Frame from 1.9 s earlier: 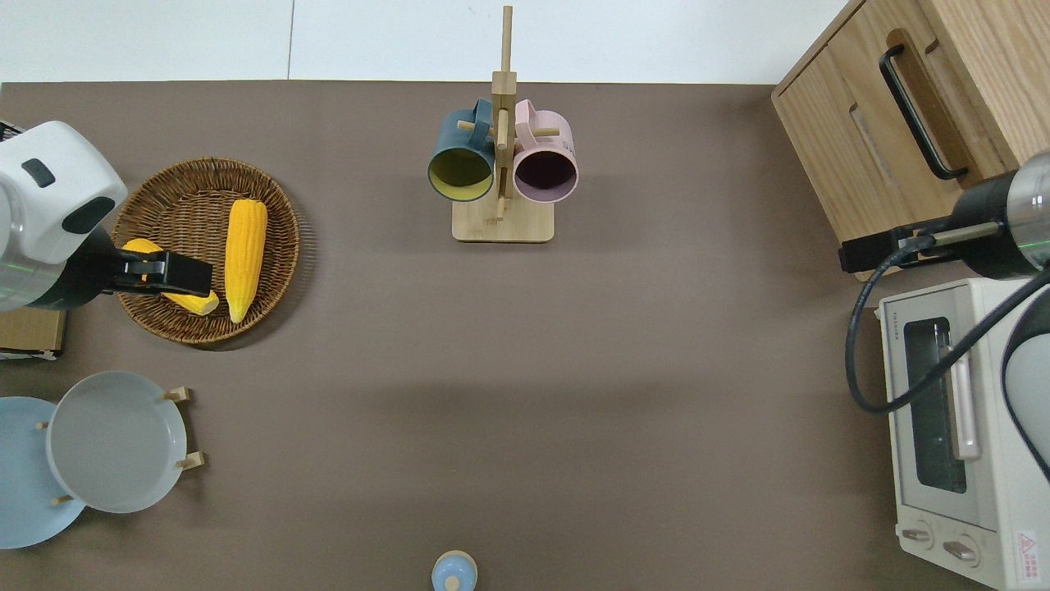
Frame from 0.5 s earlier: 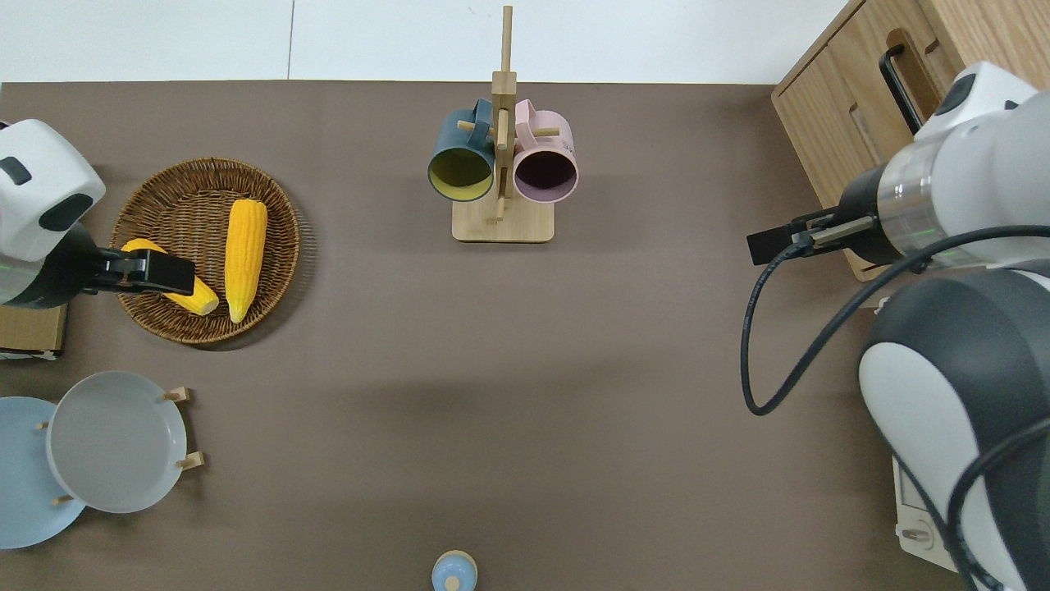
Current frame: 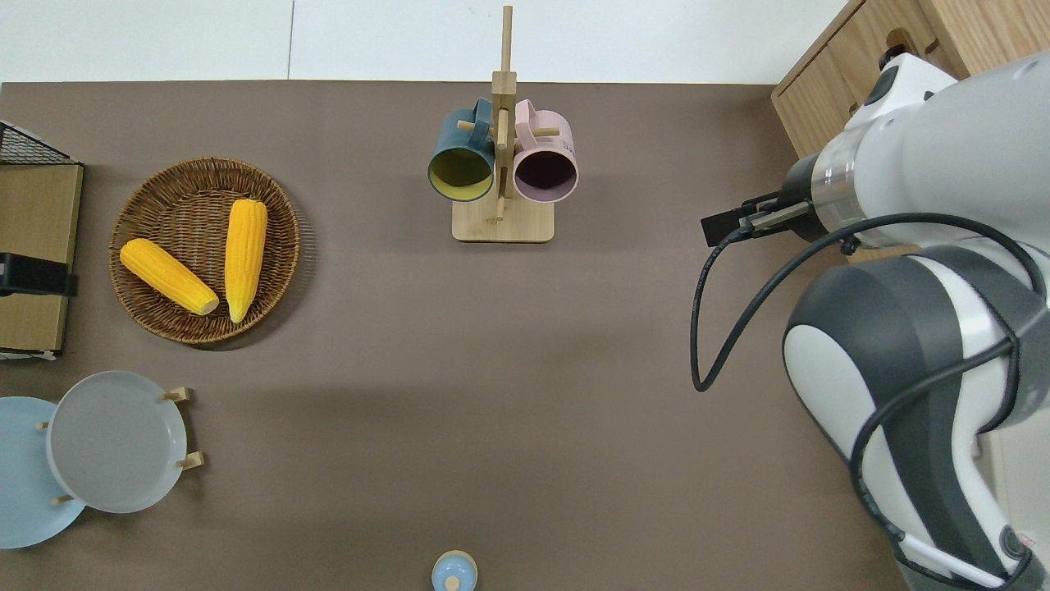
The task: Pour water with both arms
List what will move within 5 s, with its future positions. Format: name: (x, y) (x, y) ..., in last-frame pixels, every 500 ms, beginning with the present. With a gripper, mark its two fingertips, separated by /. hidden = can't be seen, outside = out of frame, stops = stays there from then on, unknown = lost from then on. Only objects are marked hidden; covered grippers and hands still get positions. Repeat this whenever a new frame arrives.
right gripper: (702, 223)/(709, 245) (639, 209)/(648, 231) (584, 197)/(599, 218) (554, 188)/(576, 205) (541, 181)/(572, 189) (539, 175)/(572, 181) (540, 171)/(572, 178) (544, 169)/(576, 175) (552, 169)/(576, 172) (561, 169)/(577, 171) (567, 170)/(580, 171)

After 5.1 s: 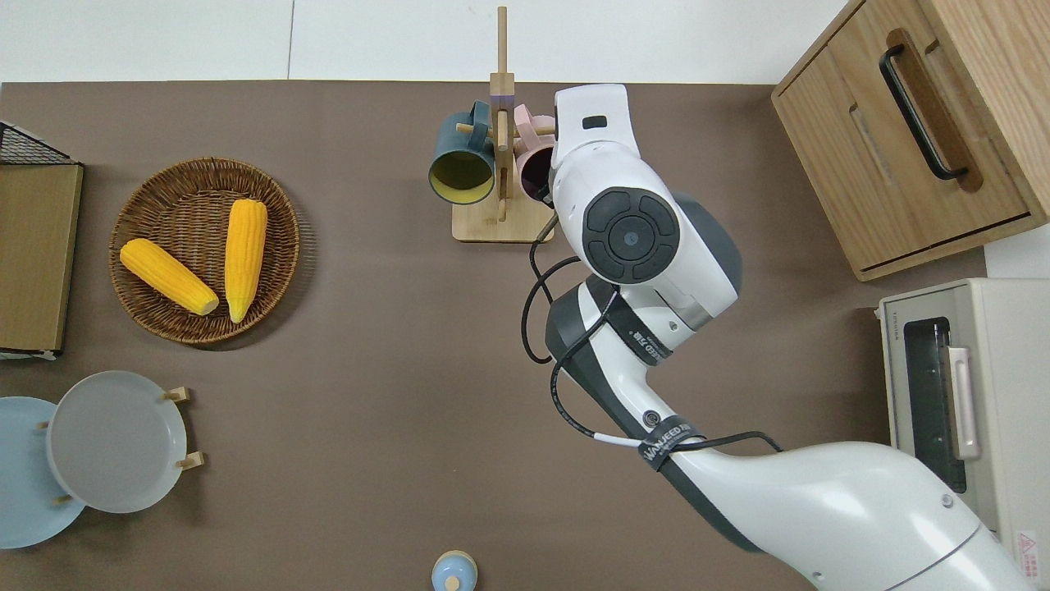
pink mug: (548, 159) (549, 161) (550, 161) (552, 158) (558, 154) (560, 152) (573, 149) (595, 150) (638, 164) (653, 209) (590, 264)
white bottle with metal cap: hidden hidden hidden hidden hidden hidden hidden hidden hidden (8, 250) (34, 277)
right gripper: (568, 171)/(581, 171) (569, 171)/(582, 171) (569, 171)/(582, 171) (572, 169)/(585, 169) (577, 166)/(591, 166) (580, 164)/(593, 164) (593, 161)/(606, 161) (614, 162)/(627, 162) (657, 176)/(670, 176) (675, 216)/(688, 216) (614, 267)/(627, 267)

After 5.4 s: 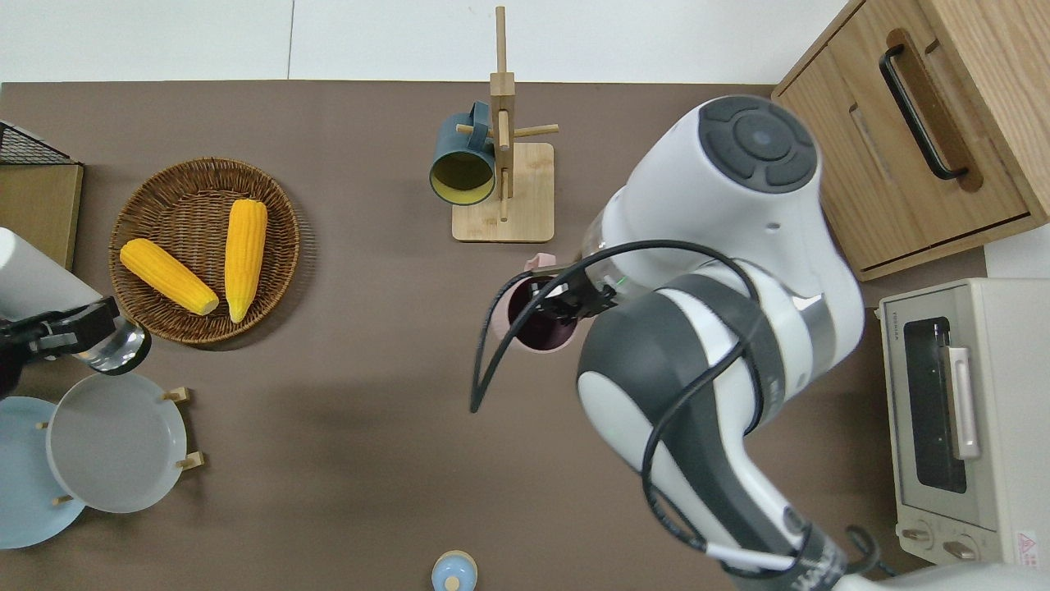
pink mug: (540, 307) (428, 329) (361, 346) (339, 363) (329, 368) stops
white bottle with metal cap: (54, 299) (105, 339) (138, 363) (149, 371) (154, 374) (155, 375) (170, 378) (203, 387) (242, 420) (268, 444) (284, 450)
left gripper: (112, 307)/(98, 348) (166, 346)/(151, 387) (193, 369)/(178, 411) (203, 376)/(188, 417) (208, 379)/(192, 420) (209, 380)/(193, 420) (222, 384)/(204, 423) (252, 395)/(226, 433) (288, 432)/(252, 461) (312, 458)/(269, 476) (325, 461)/(276, 473)
right gripper: (564, 309)/(577, 309) (451, 333)/(464, 333) (379, 353)/(392, 353) (353, 370)/(366, 370) (341, 375)/(354, 375) (328, 367)/(352, 369) (335, 342)/(357, 352) (404, 305)/(415, 325) (536, 273)/(546, 295) (657, 256)/(667, 277) (763, 241)/(771, 264)

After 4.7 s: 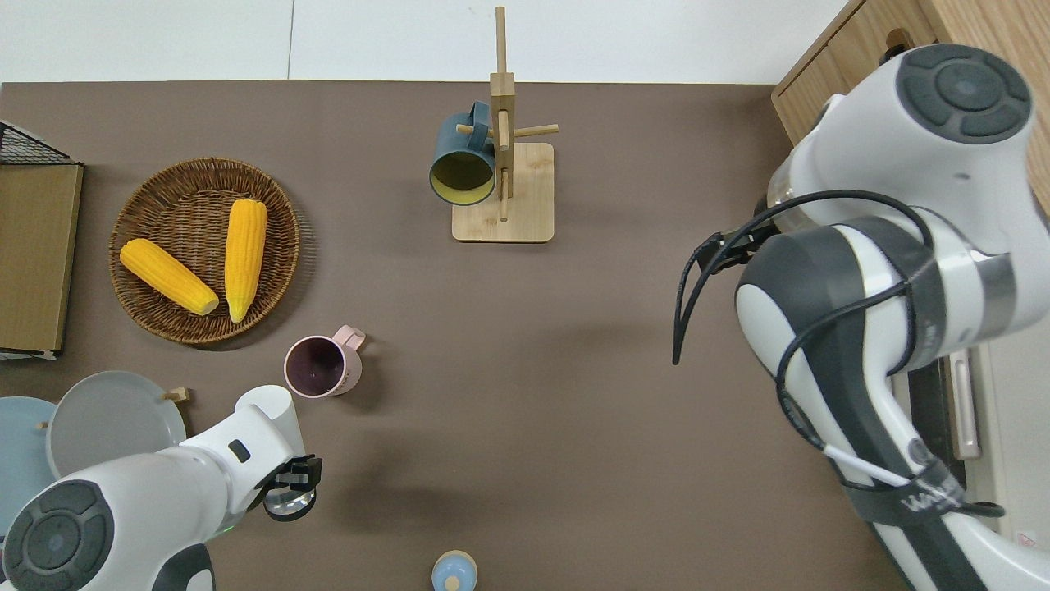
white bottle with metal cap: (276, 450) (286, 445) (290, 435) (290, 434) (289, 437) (293, 437) (293, 436) (286, 441) (285, 437) (277, 433) (226, 404)
left gripper: (318, 465)/(274, 479) (325, 455)/(275, 463) (326, 442)/(273, 445) (326, 441)/(272, 444) (327, 444)/(271, 447) (331, 445)/(275, 448) (331, 444)/(276, 447) (327, 448)/(272, 453) (328, 450)/(279, 465) (322, 449)/(279, 471) (277, 414)/(243, 447)
right gripper: (697, 251)/(707, 273) (790, 238)/(798, 262) (840, 232)/(847, 257) (843, 231)/(850, 256) (840, 231)/(847, 256) (830, 230)/(837, 254) stops

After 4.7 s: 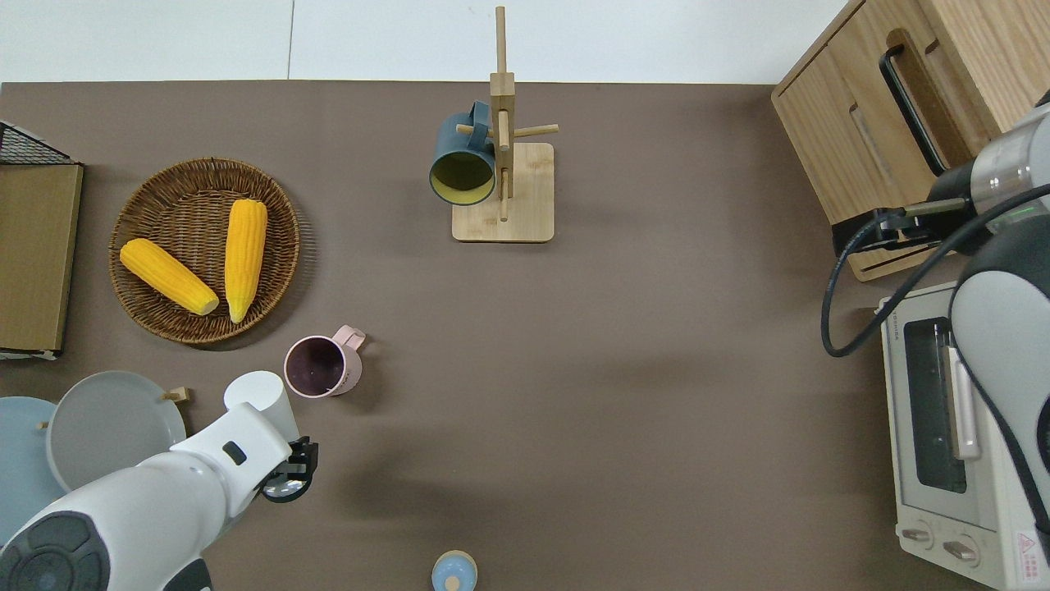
white bottle with metal cap: (269, 433) (186, 377) (76, 296) (2, 241) hidden hidden hidden hidden hidden hidden hidden
left gripper: (315, 448)/(274, 473) (241, 383)/(214, 422) (151, 310)/(135, 353) outside outside outside outside outside outside outside outside

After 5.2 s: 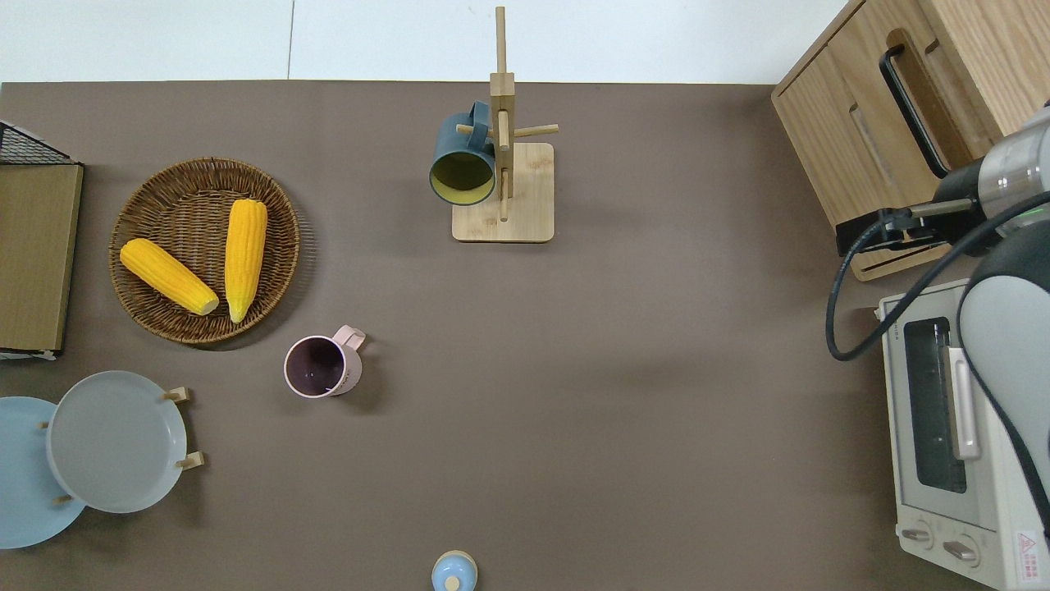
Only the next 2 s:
left gripper: outside outside outside (8, 258)/(8, 273) (127, 242)/(129, 262)

